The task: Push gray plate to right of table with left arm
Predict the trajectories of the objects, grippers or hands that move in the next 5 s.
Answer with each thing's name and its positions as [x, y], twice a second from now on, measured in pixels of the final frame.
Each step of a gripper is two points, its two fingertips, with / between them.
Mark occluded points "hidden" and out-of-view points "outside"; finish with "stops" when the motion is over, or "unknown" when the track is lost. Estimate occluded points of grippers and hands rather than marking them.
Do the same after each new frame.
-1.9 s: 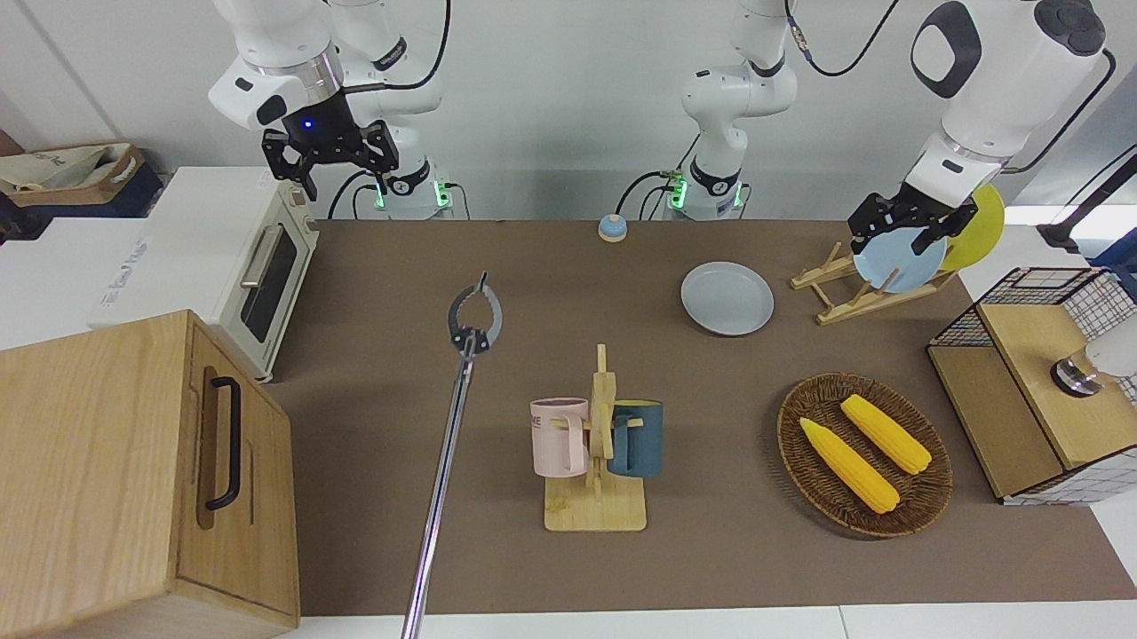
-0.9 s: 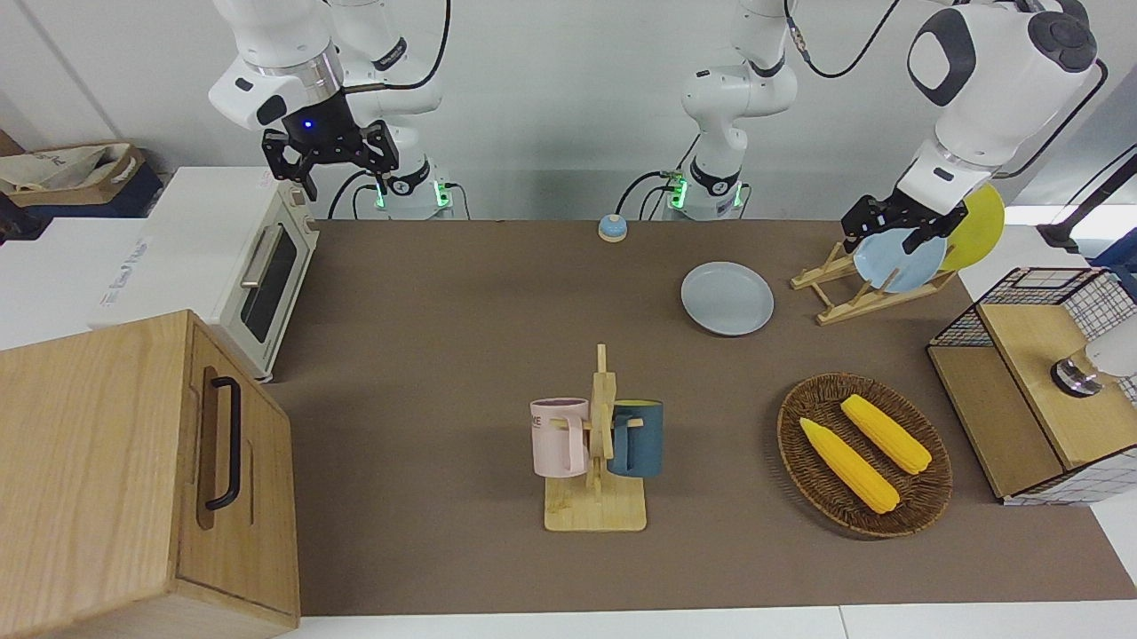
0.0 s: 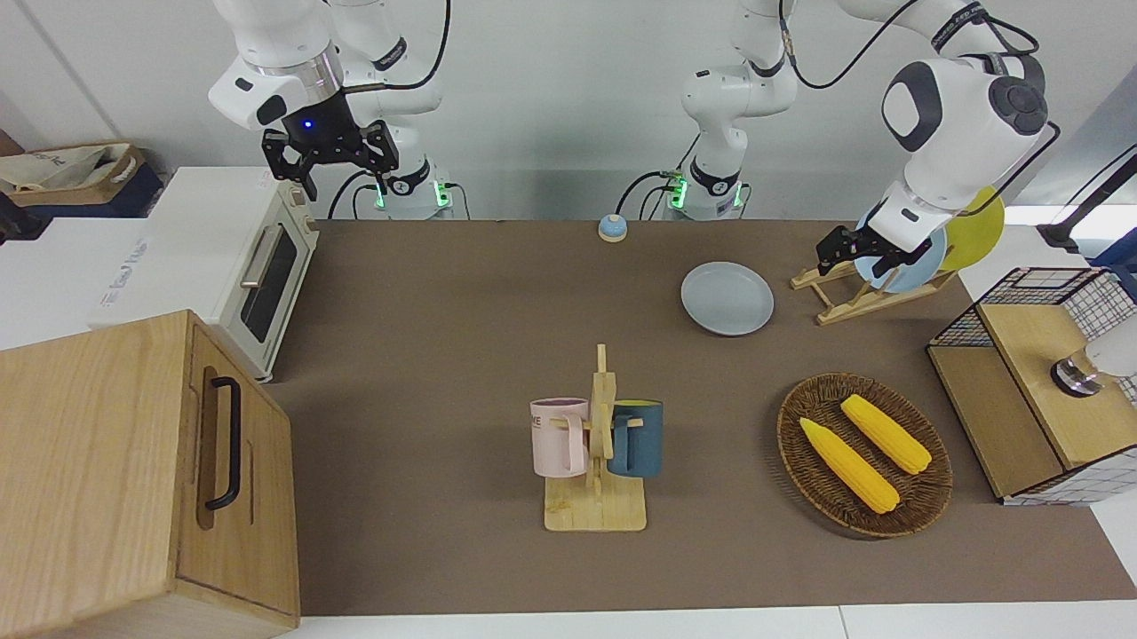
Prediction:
gray plate: [727, 298] [727, 298] [727, 298] [727, 298] [727, 298] [727, 298] [727, 298] [726, 300] [725, 303] [719, 306] [697, 307]
robot's left gripper: [822, 273]/[872, 274] [791, 286]/[837, 286] [771, 274]/[814, 274] [761, 272]/[803, 273] [760, 278]/[802, 278] [760, 291]/[801, 290] [760, 300]/[796, 300] [764, 304]/[785, 304] [770, 305]/[772, 305] [761, 306]/[762, 306] [737, 305]/[738, 305]

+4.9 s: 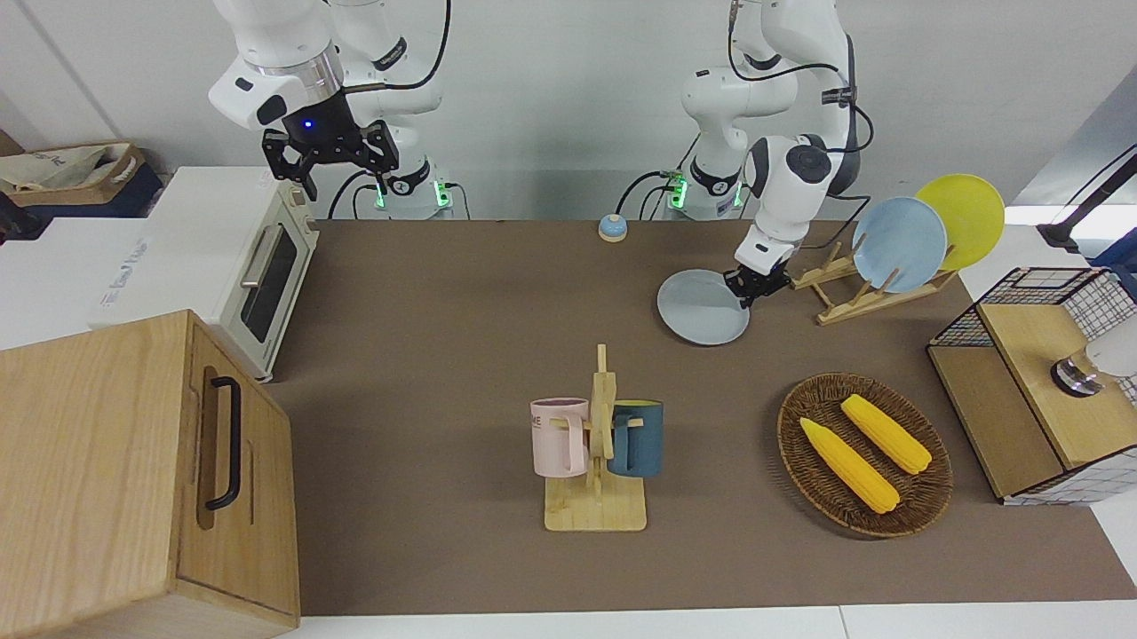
gray plate: [704, 307] [679, 307] [652, 306] [625, 304] [599, 302] [569, 302] [538, 302] [508, 301] [480, 298] [458, 295] [456, 294]
robot's left gripper: [743, 306]/[745, 306] [719, 304]/[721, 304] [694, 301]/[695, 301] [667, 299]/[668, 298] [638, 296]/[639, 296] [608, 292]/[610, 292] [577, 292]/[578, 292] [549, 292]/[550, 291] [522, 289]/[524, 288] [500, 284]/[502, 284] [489, 289]/[511, 283]

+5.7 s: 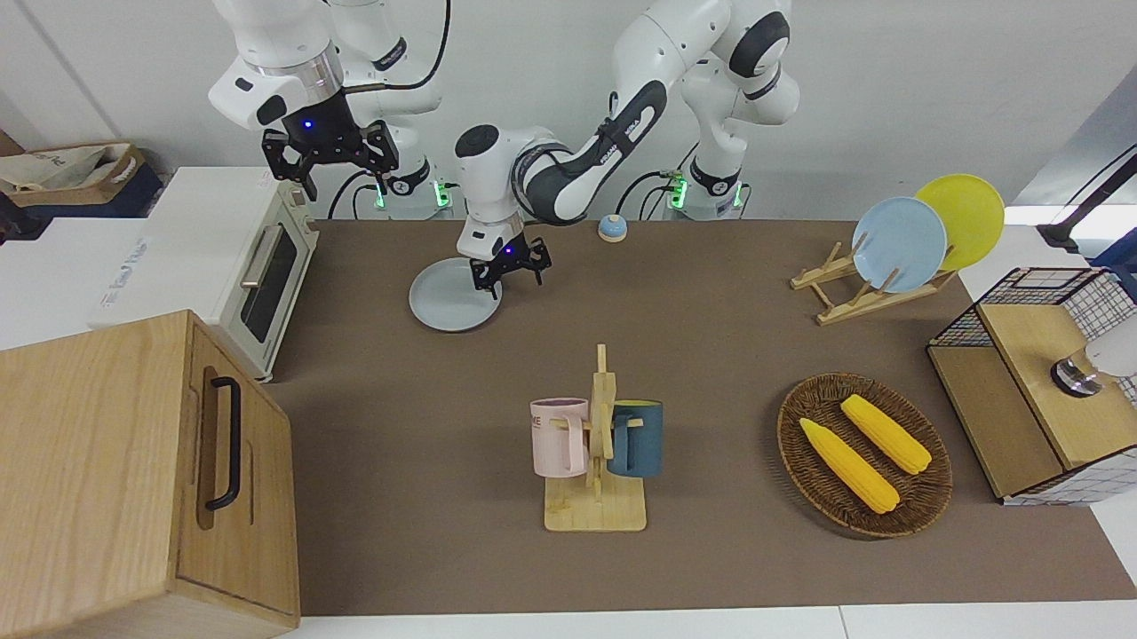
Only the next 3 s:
robot's left gripper: [497, 297]/[538, 283] [538, 306]/[584, 290] [626, 308]/[677, 291] [752, 289]/[807, 274] [803, 275]/[859, 261] [826, 254]/[884, 253] [831, 221]/[888, 220]

